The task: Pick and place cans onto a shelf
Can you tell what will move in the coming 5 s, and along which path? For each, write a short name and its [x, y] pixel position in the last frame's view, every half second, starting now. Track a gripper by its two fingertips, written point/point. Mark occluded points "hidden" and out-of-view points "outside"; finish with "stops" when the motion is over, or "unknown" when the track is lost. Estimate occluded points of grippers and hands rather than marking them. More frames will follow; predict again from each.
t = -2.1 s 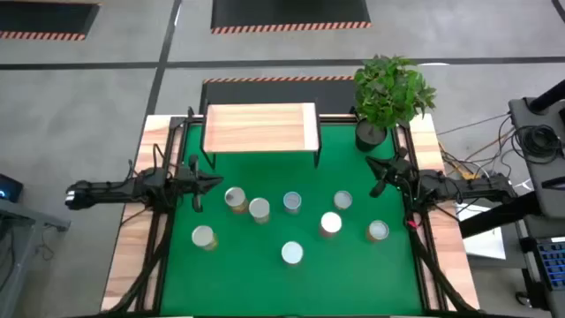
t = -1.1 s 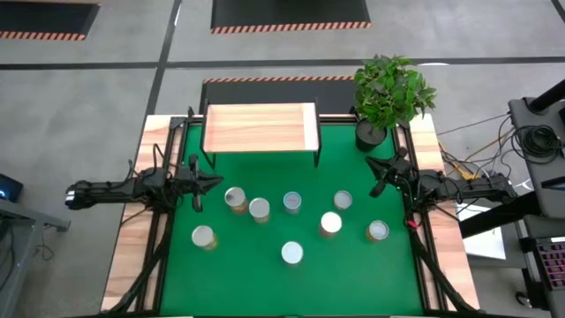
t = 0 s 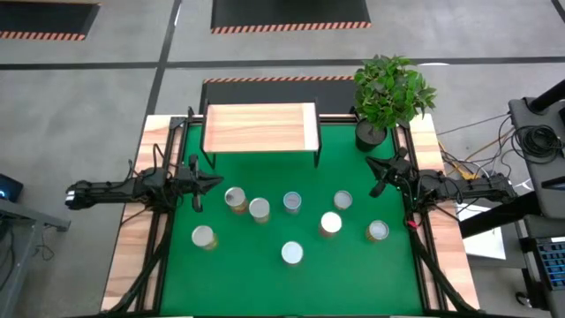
can with orange-red label: [237, 200] [237, 200] [237, 200] [237, 200] [237, 200] [237, 200] [237, 200] [237, 200] [236, 198] [235, 174] [231, 136]
robot's left gripper: [224, 179]/[224, 179] [221, 174]/[221, 175] [203, 164]/[203, 164] [244, 180]/[244, 180] [238, 204]/[239, 204] [233, 189]/[237, 202] [233, 185]/[238, 206] [232, 188]/[237, 207] [232, 188]/[236, 206] [234, 156]/[234, 177] [224, 118]/[227, 137]

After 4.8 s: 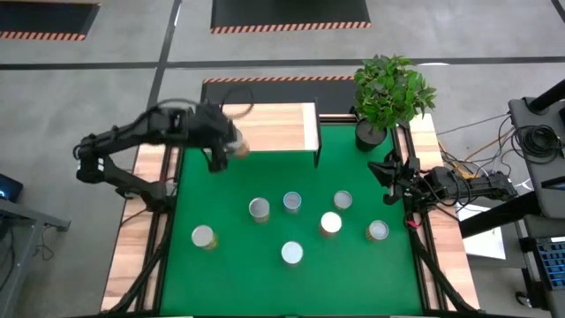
can with orange-red label: [236, 143] [225, 126] [226, 128] [227, 129] [227, 129] [227, 129] [224, 126] [221, 124] [221, 123] stops
robot's left gripper: [230, 128]/[233, 148] [220, 112]/[224, 130] [222, 115]/[226, 135] [222, 107]/[225, 128] [223, 120]/[224, 125] [221, 124]/[221, 124] [214, 120]/[214, 120] [211, 114]/[211, 114] [210, 129]/[210, 129] [209, 117]/[209, 117] [219, 111]/[219, 111]
robot's right gripper: [363, 167]/[363, 167] [363, 167]/[363, 167] [363, 167]/[363, 167] [363, 167]/[363, 167] [364, 166]/[364, 165] [360, 157]/[360, 157] [352, 156]/[352, 155] stops

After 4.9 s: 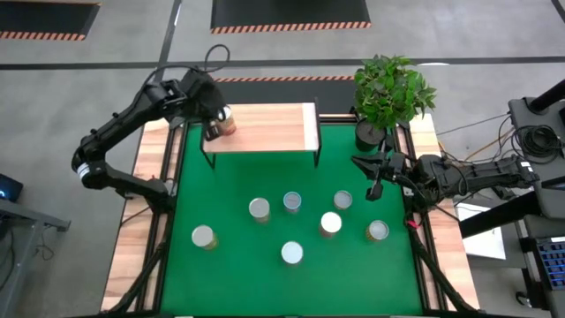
can with orange-red label: [224, 120] [221, 115] [219, 112] [218, 110] stops
robot's left gripper: [219, 112]/[219, 112] [220, 110]/[220, 110] [214, 104]/[214, 104] [215, 101]/[215, 101] [213, 98]/[213, 98] [221, 104]/[221, 104] [249, 160]/[249, 160] [247, 194]/[248, 198] [257, 194]/[260, 213] stops

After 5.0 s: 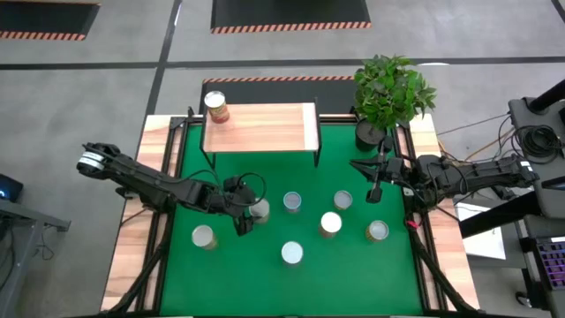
can with yellowish label: [260, 210] [260, 210] [260, 210] [253, 186] [237, 147] [229, 134] [227, 133] [227, 133] [226, 131] [221, 128] [216, 124]
robot's left gripper: [256, 196]/[260, 216] [255, 198]/[259, 219] [257, 201]/[260, 218] [255, 186]/[256, 205] [231, 132]/[236, 150] [222, 123]/[228, 140] [221, 121]/[228, 140] [216, 105]/[225, 124] [227, 120]/[228, 122] [217, 117]/[217, 117] [216, 114]/[216, 114]

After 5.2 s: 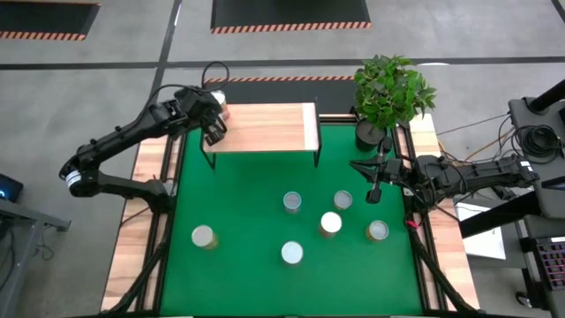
robot's left gripper: [212, 112]/[212, 112] [213, 111]/[213, 111] [214, 112]/[214, 112] [214, 107]/[214, 107] [231, 169]/[231, 169] [203, 233]/[203, 233] [197, 232]/[206, 236] [191, 226]/[211, 237] [191, 226]/[210, 236] [193, 229]/[213, 238] [195, 229]/[214, 238]

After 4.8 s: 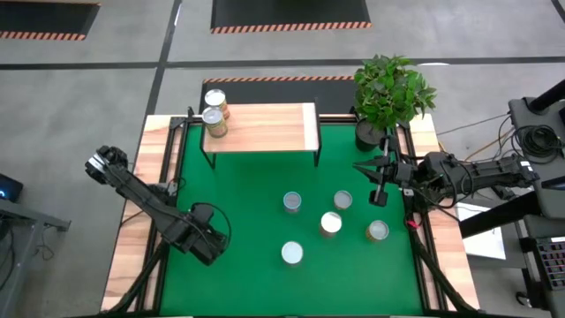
can with green label: hidden hidden hidden hidden [243, 188] [240, 140] stops
robot's left gripper: [194, 229]/[214, 238] [196, 231]/[215, 240] [198, 232]/[214, 240] [218, 220]/[233, 230] [230, 170]/[246, 181] [224, 132]/[240, 142] [218, 130]/[234, 140] [219, 128]/[235, 138] [226, 131]/[241, 142] [224, 128]/[240, 140] [225, 124]/[241, 137]

